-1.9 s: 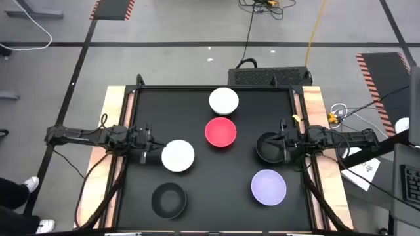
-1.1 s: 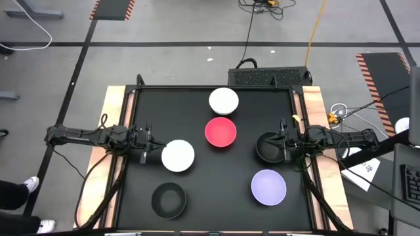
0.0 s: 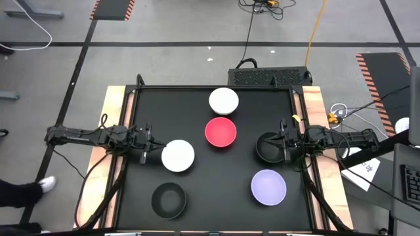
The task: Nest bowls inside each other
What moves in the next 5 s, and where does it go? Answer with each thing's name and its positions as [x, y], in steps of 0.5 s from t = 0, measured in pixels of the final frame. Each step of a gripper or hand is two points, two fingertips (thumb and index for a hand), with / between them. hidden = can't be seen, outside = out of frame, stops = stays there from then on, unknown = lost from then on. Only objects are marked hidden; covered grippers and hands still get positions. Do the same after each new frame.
right gripper: [263, 142]/[263, 140] [263, 142]/[263, 140] [263, 142]/[263, 140] [263, 142]/[263, 140] [263, 142]/[263, 140] [263, 142]/[263, 140] [263, 142]/[263, 140] [263, 141]/[263, 140] [266, 139]/[266, 137] [269, 135]/[269, 133] [271, 131]/[271, 129]
human hand: outside outside outside [19, 140]/[18, 148] [25, 163]/[22, 170] outside outside outside outside outside outside

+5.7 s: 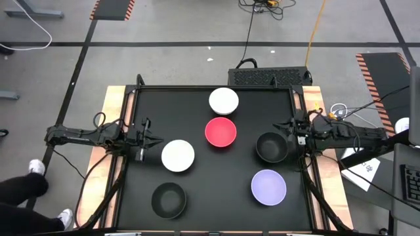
right gripper: [272, 125]/[272, 124] [270, 132]/[270, 129] [273, 138]/[275, 132] [274, 140]/[277, 132] [272, 141]/[276, 133] [272, 141]/[276, 133] [273, 141]/[277, 133] [273, 142]/[277, 135] [274, 142]/[278, 136] [274, 142]/[277, 137] [274, 141]/[275, 138]
human hand: outside outside outside [22, 58]/[19, 69] [15, 31]/[12, 38] [6, 12]/[5, 20] outside outside outside outside outside

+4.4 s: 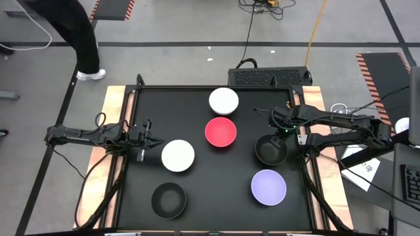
black bowl: [271, 150] [270, 149] [268, 147] [266, 144] [263, 138] [261, 134] [258, 133] [255, 132] [252, 129] [249, 124] [236, 119]
right gripper: [274, 142]/[278, 136] [274, 141]/[276, 138] [273, 140]/[274, 138] [271, 139]/[272, 136] [271, 129]/[272, 127] [269, 121]/[270, 119] [267, 121]/[267, 119] [264, 120]/[264, 118] [261, 118]/[261, 116] [257, 113]/[257, 111] [243, 106]/[243, 104]

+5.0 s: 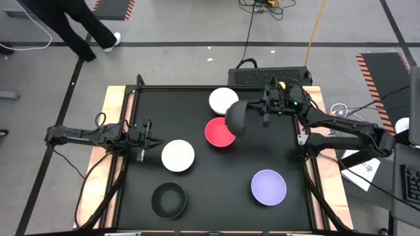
black bowl: [236, 119] [226, 115] [224, 112] [225, 113] [225, 116] [225, 120] [220, 123] [214, 120] [216, 120] [220, 124] [220, 128]
right gripper: [243, 106]/[243, 104] [233, 102]/[233, 100] [232, 99]/[232, 97] [234, 103]/[234, 101] [233, 108]/[234, 105] [230, 113]/[231, 110] [227, 116]/[227, 113] [222, 113]/[222, 110] [222, 110]/[223, 107] [225, 115]/[225, 112] [224, 120]/[224, 117]

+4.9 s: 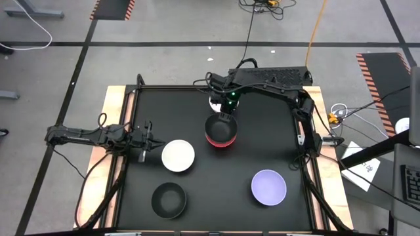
right gripper: [224, 119]/[224, 117] [222, 122]/[223, 119] [222, 121]/[223, 119] [222, 121]/[222, 118] [223, 122]/[223, 119] [223, 123]/[224, 120] [224, 124]/[224, 120] [223, 125]/[224, 119] [224, 122]/[226, 116] [230, 112]/[229, 108] [237, 115]/[237, 112]

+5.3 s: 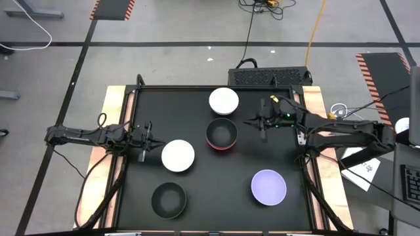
left gripper: [166, 144]/[166, 142] [166, 144]/[166, 142] [166, 144]/[166, 142] [166, 144]/[166, 142] [166, 141]/[166, 139] [165, 138]/[165, 137] [166, 138]/[166, 134] [170, 142]/[169, 133] [175, 146]/[173, 132] [173, 145]/[169, 135] [173, 145]/[167, 138]
right gripper: [243, 123]/[244, 120] [250, 127]/[250, 125] [252, 130]/[252, 128] [255, 128]/[255, 126] [259, 134]/[258, 132] [262, 140]/[261, 138] [264, 144]/[263, 142] stops

